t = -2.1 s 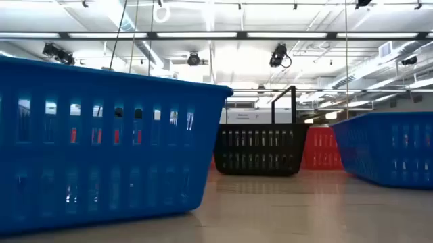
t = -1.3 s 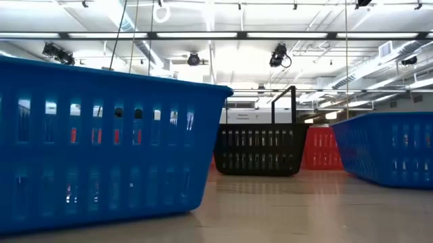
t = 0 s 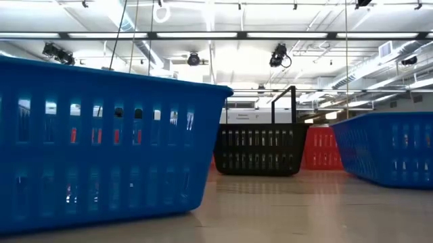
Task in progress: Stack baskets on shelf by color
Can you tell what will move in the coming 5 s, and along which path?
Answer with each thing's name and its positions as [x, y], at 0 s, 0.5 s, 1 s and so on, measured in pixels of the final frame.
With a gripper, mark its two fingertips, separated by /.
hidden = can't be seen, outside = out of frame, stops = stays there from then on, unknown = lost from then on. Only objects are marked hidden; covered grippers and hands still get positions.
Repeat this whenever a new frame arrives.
robot's left gripper: outside outside outside outside outside [141, 9]/outside [106, 56]/[88, 28] [37, 79]/[16, 55] [45, 84]/[25, 70] [66, 115]/[50, 114] [66, 122]/[51, 121]

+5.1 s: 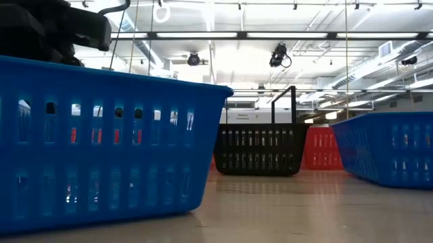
red slotted plastic basket: [105, 147] [105, 147] [105, 147] [105, 147] [105, 147] [98, 129] [132, 99] [160, 97] [162, 124] [164, 128] [164, 128]
robot's left gripper: [66, 122]/[51, 121] [70, 121]/[56, 121] [79, 123]/[68, 125] [74, 128]/[65, 126] [75, 150]/[65, 156] [75, 149]/[75, 149] [135, 68]/[135, 68] [164, 100]/[164, 100] [158, 126]/[158, 126] [158, 126]/[156, 128] [186, 80]/[185, 79]
robot's right gripper: outside outside [280, 10]/[279, 15] [263, 14]/[262, 19] [266, 9]/[265, 14] [266, 10]/[265, 15] [266, 10]/[265, 15] [266, 10]/[265, 15] [268, 17]/[267, 22] [267, 22]/[266, 26] [270, 16]/[269, 21]

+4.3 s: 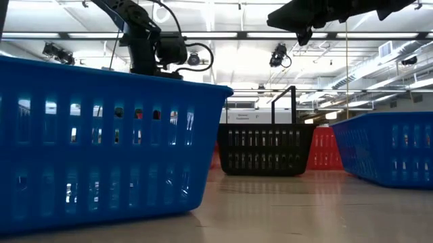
blue slotted plastic basket: [96, 144] [96, 144] [96, 144] [96, 144] [94, 128] [93, 111] [99, 126] [104, 141] [99, 146] [102, 122] [152, 57]
black slotted plastic basket: [264, 148] [264, 148] [264, 148] [264, 148] [264, 148] [264, 148] [264, 148] [264, 148] [264, 148] [267, 148] [273, 148]
robot's left gripper: [158, 127]/[157, 128] [170, 103]/[168, 104] [187, 59]/[183, 52] [142, 16]/outside [108, 107]/[99, 105] [105, 114]/[96, 112] outside [93, 13]/outside [109, 132]/[79, 103] [67, 168]/[39, 165] outside
robot's right gripper: [267, 20]/[266, 24] [267, 20]/[266, 24] [280, 25]/[279, 30] [283, 33]/[282, 37] [286, 26]/[285, 32] [291, 19]/[289, 25] [291, 20]/[289, 26] [293, 18]/[290, 24] [293, 17]/[291, 24] [293, 19]/[291, 25] [287, 19]/[285, 25]

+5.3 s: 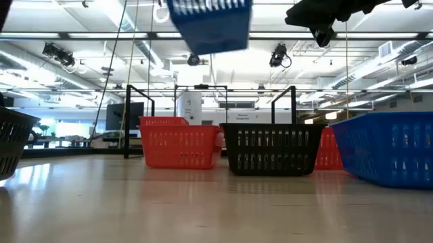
blue slotted plastic basket: [210, 18] [225, 82] [219, 101] [213, 120] [210, 128] stops
robot's left gripper: [197, 9]/[197, 9] [216, 86]/[216, 86] [212, 121]/[212, 121] [206, 131]/[206, 132] [204, 128]/[204, 129] [229, 74]/[231, 72] [227, 29]/[229, 25] [191, 23]/[192, 17] [175, 14]/[174, 9] [161, 30]/[160, 26] [150, 17]/[149, 12]
robot's right gripper: [286, 17]/[284, 22] [297, 38]/[295, 43] [302, 46]/[300, 51] [298, 51]/[297, 54] [297, 52]/[296, 55] [296, 52]/[294, 55] [276, 57]/[275, 61] [238, 42]/[238, 46] [229, 41]/[229, 45] [272, 72]/[270, 83] [281, 113]/[276, 123]

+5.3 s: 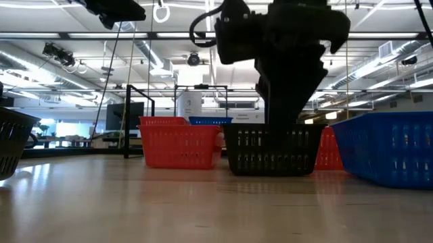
black slotted plastic basket: [273, 148] [270, 148] [255, 97] [243, 60] [245, 81] [253, 102] [264, 123] [263, 129] [260, 129] stops
robot's left gripper: [145, 18]/[144, 13] [144, 21]/[143, 16] [144, 22]/[142, 17] [143, 23]/[142, 18] [143, 25]/[141, 20] [140, 29]/[139, 25] stops
robot's right gripper: [276, 143]/[272, 144] [269, 152]/[268, 152] [266, 112]/[266, 112] [240, 52]/[240, 52] [245, 81]/[244, 81] [250, 94]/[250, 94] [264, 123]/[264, 123] [264, 133]/[264, 133] [261, 133]/[261, 132] [260, 124]/[259, 123] [253, 70]/[252, 74]

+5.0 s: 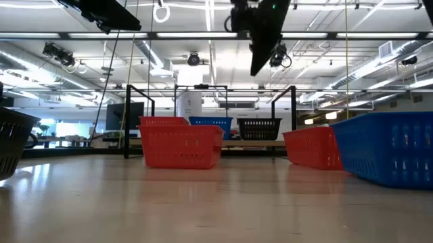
red slotted plastic basket: [332, 148] [332, 148] [332, 148] [332, 148] [331, 148] [330, 142] [263, 84] [221, 79] [189, 91] [186, 91] [156, 66]
robot's left gripper: [141, 28]/[139, 24] [141, 29]/[139, 24] [139, 26]/[136, 20] [135, 25]/[132, 19] [135, 25]/[132, 19] [135, 25]/[132, 19] [136, 23]/[133, 17] [138, 23]/[136, 17] [139, 25]/[137, 19] [140, 24]/[138, 18] [141, 17]/[139, 11]
robot's right gripper: [253, 70]/[252, 74] [296, 51]/[292, 58] [325, 84]/[320, 89] [365, 127]/[355, 126] [354, 143]/[347, 142] [351, 141]/[349, 141] [268, 67]/[268, 68] [213, 44]/[213, 44] [192, 82]/[192, 83] [191, 81]/[191, 81] [151, 51]/[152, 52]

